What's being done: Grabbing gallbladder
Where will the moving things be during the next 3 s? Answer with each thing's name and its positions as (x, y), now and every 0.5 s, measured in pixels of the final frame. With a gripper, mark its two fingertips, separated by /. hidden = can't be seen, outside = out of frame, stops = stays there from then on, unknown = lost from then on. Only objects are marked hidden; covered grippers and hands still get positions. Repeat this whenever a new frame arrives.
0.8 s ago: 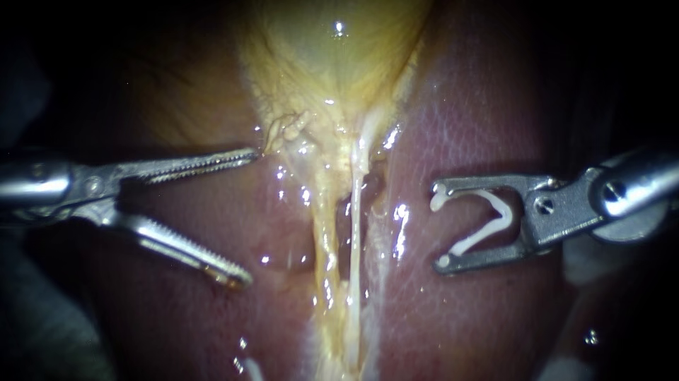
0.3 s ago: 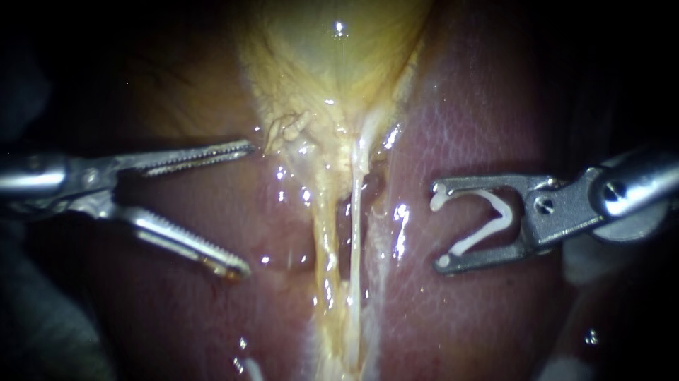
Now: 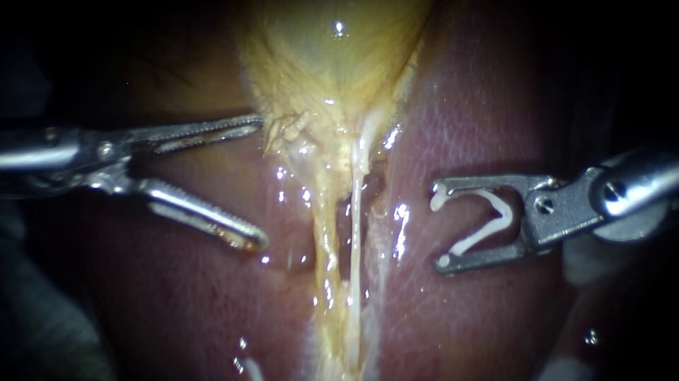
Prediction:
yellow-green gallbladder: (333, 66) (333, 66) (334, 66) (334, 66) (330, 66) (320, 63) (311, 58)
left gripper: (262, 122)/(266, 247) (282, 108)/(290, 201) (296, 101)/(307, 165) (299, 105)/(306, 139) (293, 106)/(295, 120) (271, 93)/(272, 106) (255, 78)/(255, 92)

